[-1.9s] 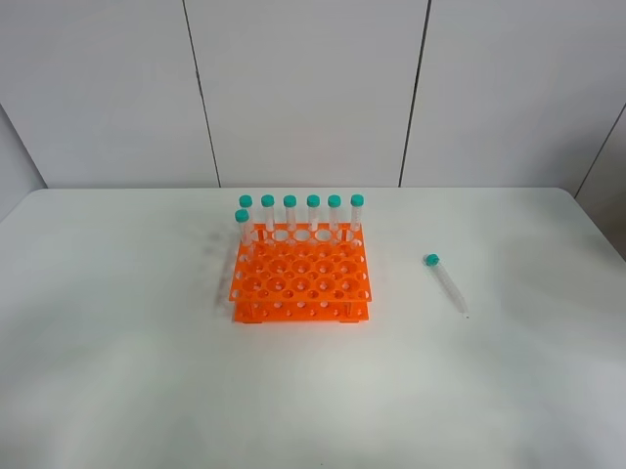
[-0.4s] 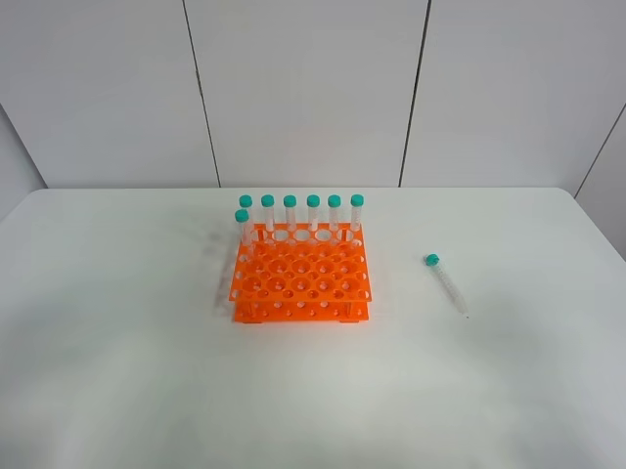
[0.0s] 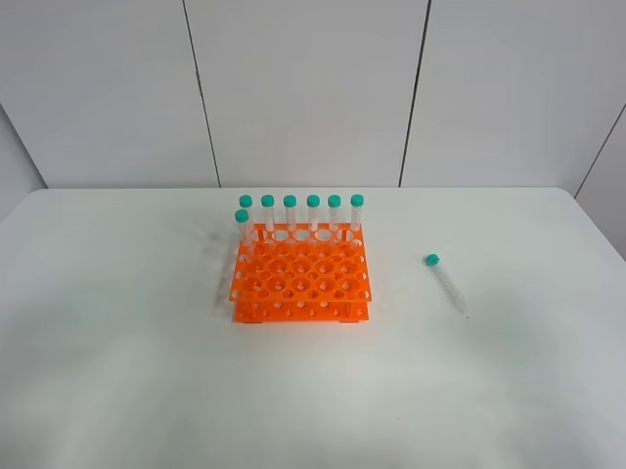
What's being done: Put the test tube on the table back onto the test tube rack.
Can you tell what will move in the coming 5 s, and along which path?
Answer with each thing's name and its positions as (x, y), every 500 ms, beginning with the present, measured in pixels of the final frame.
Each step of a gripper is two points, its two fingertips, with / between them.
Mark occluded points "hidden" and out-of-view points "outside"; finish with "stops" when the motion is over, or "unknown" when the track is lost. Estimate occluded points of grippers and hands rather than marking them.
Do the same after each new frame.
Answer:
right gripper: outside outside (588, 287)/(593, 280) (510, 213)/(519, 204) (465, 265)/(492, 251) (456, 276)/(491, 267) (447, 294)/(486, 288) (443, 305)/(479, 300) (443, 304)/(477, 298) (443, 306)/(475, 300) (450, 307)/(468, 303)

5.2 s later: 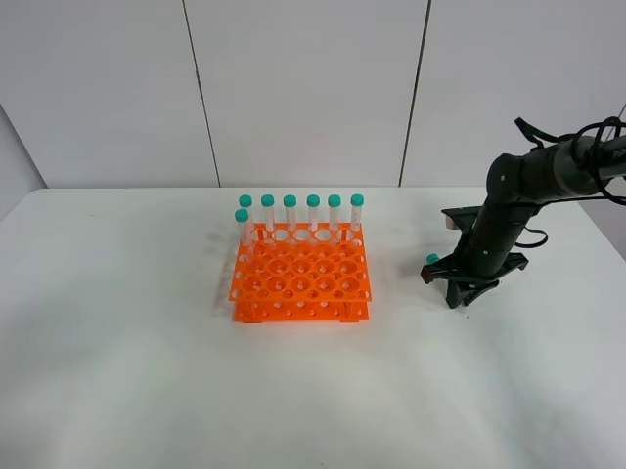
clear test tube with teal cap: (449, 284) (450, 269) (448, 164) (330, 91) (288, 129) (287, 171) (276, 193) (265, 215) (253, 236) (222, 237) (192, 239)
right gripper: (453, 307)/(465, 304) (458, 291)/(471, 288) (455, 190)/(468, 187) (342, 131)/(352, 124) (298, 166)/(306, 152) (295, 208)/(305, 198) (281, 231)/(291, 220) (268, 254)/(277, 242) (253, 276)/(262, 263) (228, 281)/(239, 265) (204, 286)/(216, 266)

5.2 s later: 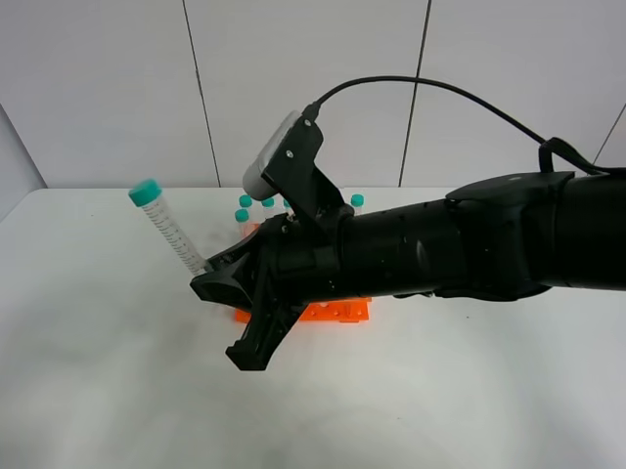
clear test tube with teal cap: (180, 239) (185, 262) stops
left gripper: outside outside outside outside outside (201, 229)/(153, 198) (193, 226)/(164, 205) (186, 224)/(174, 211) stops
right gripper: (194, 288)/(206, 267) (200, 304)/(213, 282) (199, 305)/(211, 283) (199, 305)/(212, 283) (199, 305)/(212, 283) (199, 305)/(212, 283) (200, 305)/(213, 283) (199, 310)/(217, 277) (189, 333)/(231, 253) (221, 330)/(263, 258) (269, 320)/(305, 258)

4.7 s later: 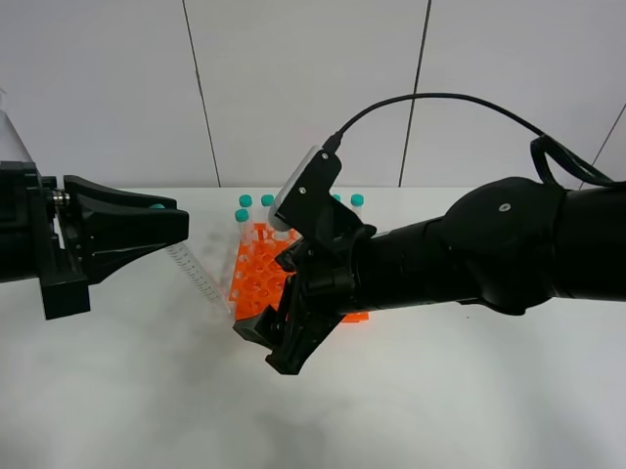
clear test tube with teal cap: (188, 264) (188, 264) (188, 264) (188, 264) (189, 268) (190, 272) (190, 272) (190, 273) stops
left gripper: (187, 226)/(175, 213) (187, 226)/(175, 213) (187, 226)/(175, 213) (187, 226)/(175, 213) (188, 230)/(176, 217) (189, 234)/(177, 220) (189, 234)/(177, 220) (189, 235)/(178, 221) stops
right gripper: (236, 329)/(277, 260) (296, 312)/(327, 257) (356, 295)/(377, 255) (416, 277)/(427, 252) (459, 277)/(461, 250) (499, 288)/(508, 262) (537, 340)/(608, 323) (552, 311)/(570, 271) outside outside outside

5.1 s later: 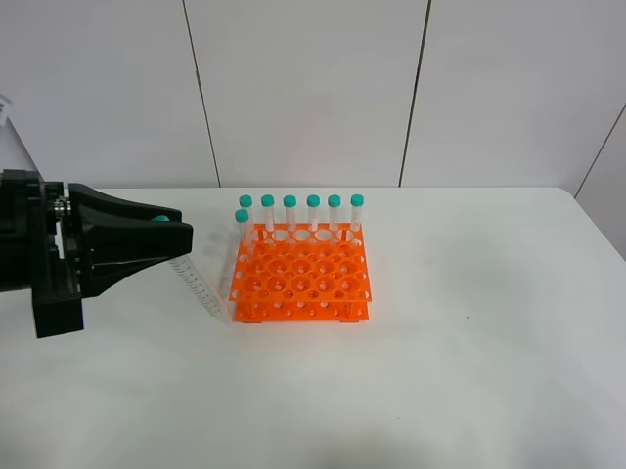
clear test tube with teal cap: (192, 277) (192, 277) (192, 277) (192, 278) (192, 278) (187, 271) (177, 257) (164, 233) (207, 220) (246, 211) (263, 207)
left gripper: (191, 238)/(180, 224) (191, 239)/(180, 224) (191, 239)/(180, 225) (191, 239)/(180, 225) (191, 239)/(180, 225) (188, 235)/(176, 221) (180, 226)/(168, 213) (170, 206)/(154, 193) (212, 192)/(194, 183) (251, 184)/(233, 178) (276, 182)/(256, 177)

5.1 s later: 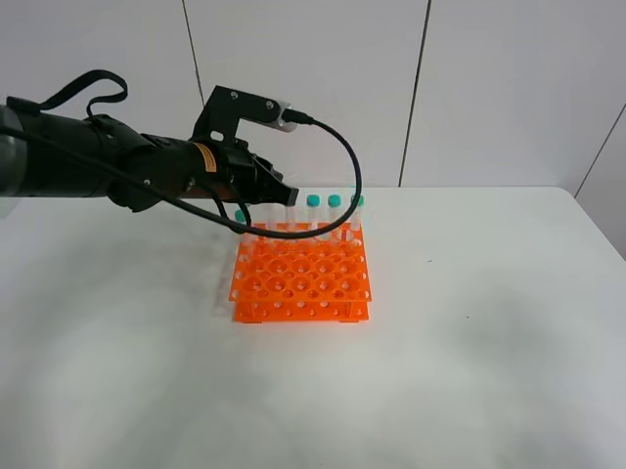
clear test tube with teal cap: (266, 206) (264, 200) (265, 202) (261, 202) (262, 203) (267, 206) (267, 214) (267, 225) (267, 234) stops
left gripper: (280, 182)/(259, 177) (275, 175)/(255, 170) (274, 176)/(255, 172) (269, 175)/(250, 173) (268, 177)/(249, 175) (273, 179)/(254, 177) (273, 187)/(254, 185) (274, 198)/(255, 196) (274, 206)/(255, 204) stops

